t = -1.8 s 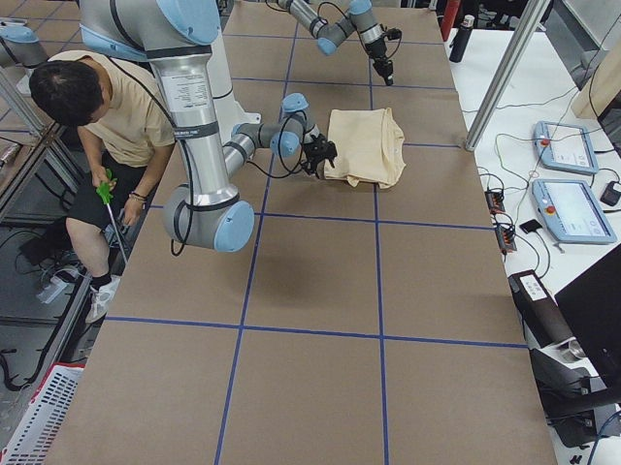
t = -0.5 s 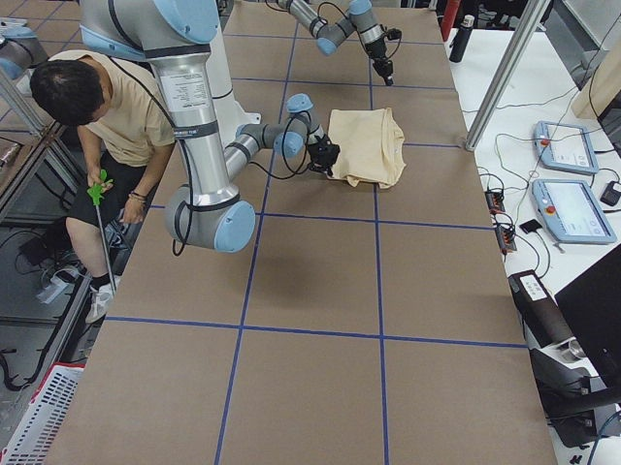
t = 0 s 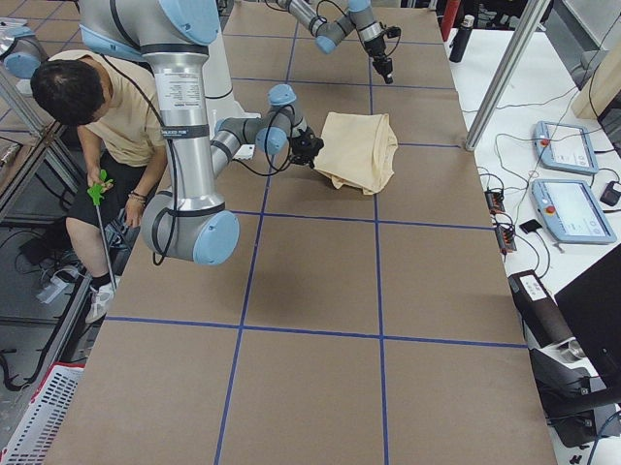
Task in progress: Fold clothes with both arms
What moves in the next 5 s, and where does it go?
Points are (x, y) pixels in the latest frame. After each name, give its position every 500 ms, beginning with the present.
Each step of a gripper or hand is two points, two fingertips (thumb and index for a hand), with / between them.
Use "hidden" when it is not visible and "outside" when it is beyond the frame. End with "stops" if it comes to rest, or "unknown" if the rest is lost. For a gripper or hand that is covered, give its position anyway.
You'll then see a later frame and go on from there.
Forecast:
pale yellow shirt: (358, 151) (331, 155) (307, 159) (307, 159) (307, 159) (307, 159) (307, 159) (307, 159) (309, 156) (319, 151) (338, 144)
green-handled reacher tool: (102, 227) (102, 227) (102, 227) (102, 227) (102, 227) (103, 227) (101, 226) (100, 225) (99, 224) (100, 217) (102, 205)
hand on the left: (101, 180)/(95, 187) (101, 180)/(95, 187) (101, 180)/(95, 187) (101, 180)/(95, 187) (101, 180)/(95, 187) (101, 180)/(95, 188) (99, 182)/(92, 189) (97, 183)/(89, 190) (94, 183)/(86, 189) (92, 175)/(84, 179) (91, 159)/(84, 162)
hand on the right: (123, 222)/(128, 227) outside outside outside (122, 224)/(128, 229) (119, 219)/(124, 224) (118, 217)/(124, 222) (119, 218)/(124, 223) (119, 217)/(124, 222) (118, 216)/(122, 221) (114, 213)/(117, 220)
robot's left gripper: (390, 84)/(392, 84) (388, 82)/(390, 82) (371, 85)/(373, 85) (338, 101)/(342, 102) (313, 113)/(316, 117) (311, 116)/(314, 119) (314, 116)/(318, 119) (316, 119)/(319, 122) (320, 119)/(320, 119) (347, 112)/(347, 112) (390, 114)/(390, 114)
robot's right gripper: (309, 167)/(309, 167) (260, 161)/(259, 161) (248, 152)/(239, 158) (286, 132)/(266, 146) (317, 126)/(298, 141) (323, 130)/(305, 145) (324, 134)/(305, 148) (324, 138)/(306, 152) stops

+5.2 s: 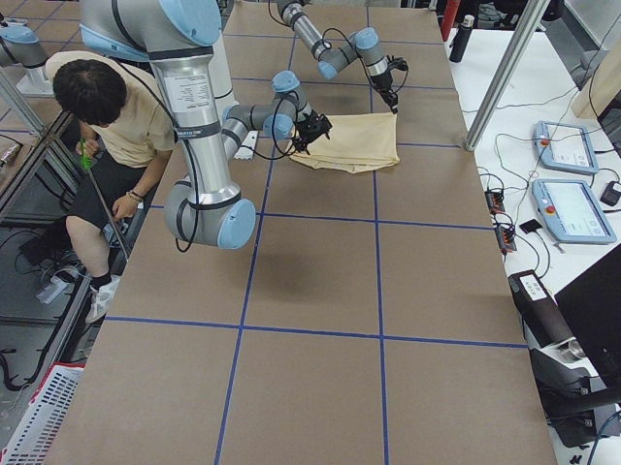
green-handled reacher tool: (103, 201) (102, 198) (101, 196) (100, 194) (107, 197) (109, 204) (103, 220) stops
hand on the left: (91, 152)/(83, 155) outside outside outside outside (102, 154)/(95, 161) (100, 173)/(93, 180) stops
hand on the right: (113, 212)/(115, 219) (108, 203)/(109, 209) (104, 194)/(102, 198) (100, 184)/(95, 188) (104, 195)/(102, 202) (111, 206)/(112, 215) (123, 217)/(126, 225) (109, 186)/(112, 197) (95, 155)/(98, 168) (92, 144)/(93, 155) (90, 135)/(89, 144)
robot's left gripper: (398, 113)/(398, 113) (392, 100)/(395, 102) (388, 96)/(391, 97) (388, 96)/(391, 97) (388, 96)/(391, 98) (388, 96)/(391, 97) (388, 95)/(391, 96) (362, 87)/(366, 87) (315, 105)/(320, 106) (295, 114)/(300, 116) (293, 116)/(298, 118)
robot's right gripper: (329, 138)/(311, 152) (316, 136)/(299, 150) (304, 142)/(287, 155) (306, 148)/(290, 159) (304, 152)/(294, 159) (302, 153)/(298, 156) stops

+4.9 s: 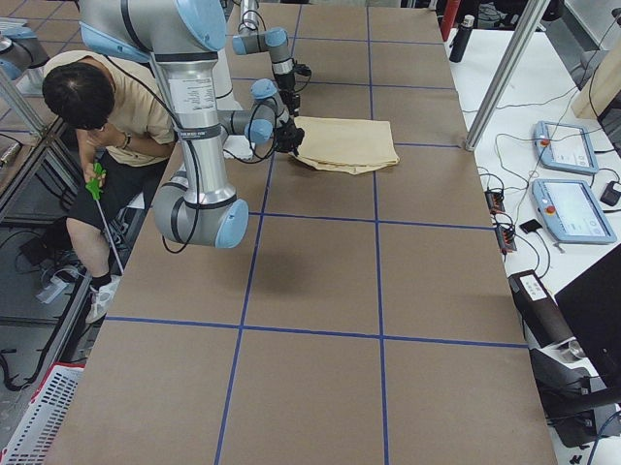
hand on the right: (90, 135)/(89, 143) (90, 136)/(89, 145) (90, 137)/(89, 146) (90, 138)/(89, 147) (88, 135)/(86, 144) (86, 133)/(83, 141) (88, 133)/(85, 141) (89, 135)/(88, 143) (90, 143)/(91, 152) (91, 148)/(92, 158) (89, 141)/(89, 150)
robot's left gripper: (293, 116)/(298, 118) (293, 117)/(297, 118) (292, 117)/(296, 119) (293, 119)/(294, 119) (294, 117)/(294, 117) (289, 100)/(290, 100) (290, 92)/(290, 92) (328, 94)/(328, 94) (356, 98)/(356, 98) (367, 107)/(367, 107) (374, 109)/(376, 109)
robot's right gripper: (298, 155)/(297, 156) (298, 155)/(297, 156) (298, 156)/(297, 156) (298, 156)/(297, 156) (297, 156)/(297, 156) (293, 152)/(293, 152) (296, 142)/(295, 142) (335, 143)/(334, 143) (361, 151)/(360, 151) (372, 159)/(371, 159) (390, 160)/(382, 168)

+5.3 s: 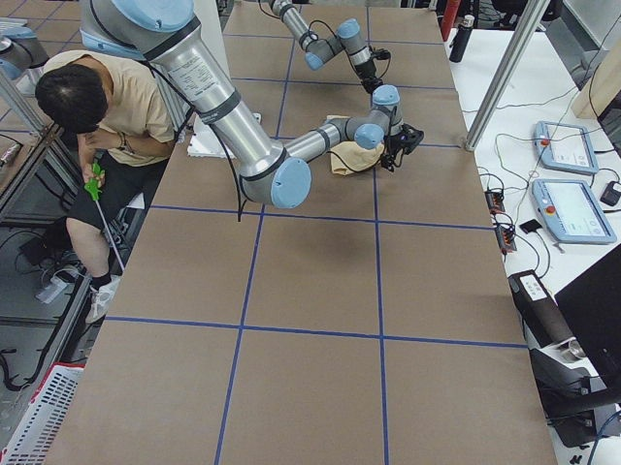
hand on the right: (88, 137)/(86, 144) (88, 137)/(86, 144) (88, 137)/(86, 143) outside outside outside outside outside outside outside (124, 196)/(127, 202)
robot's left gripper: (379, 103)/(384, 104) (377, 86)/(379, 88) (376, 51)/(374, 55) (373, 12)/(369, 16) outside/(360, 5) outside outside outside outside outside outside
robot's right gripper: (406, 156)/(393, 171) (419, 172)/(408, 190) (425, 221)/(423, 247) (412, 279)/(417, 312) (388, 291)/(393, 325) (383, 283)/(387, 318) (375, 282)/(379, 316) (371, 282)/(374, 317) (367, 284)/(370, 318) (360, 284)/(364, 318) (361, 280)/(365, 313)

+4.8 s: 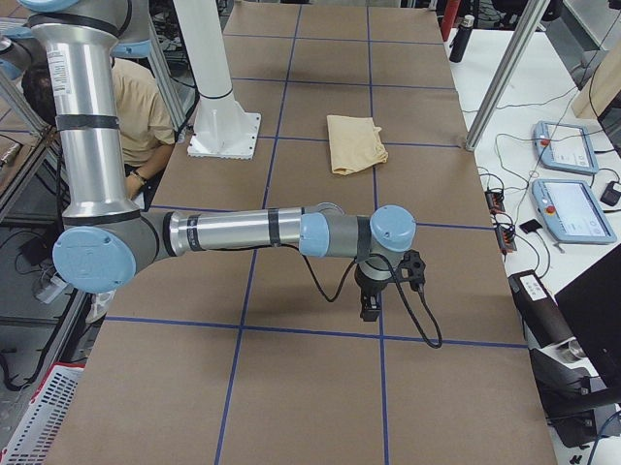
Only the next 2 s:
robot's right gripper: (361, 282)/(364, 315) (361, 276)/(365, 309) (363, 272)/(367, 305) (363, 262)/(370, 294) (363, 258)/(371, 289)

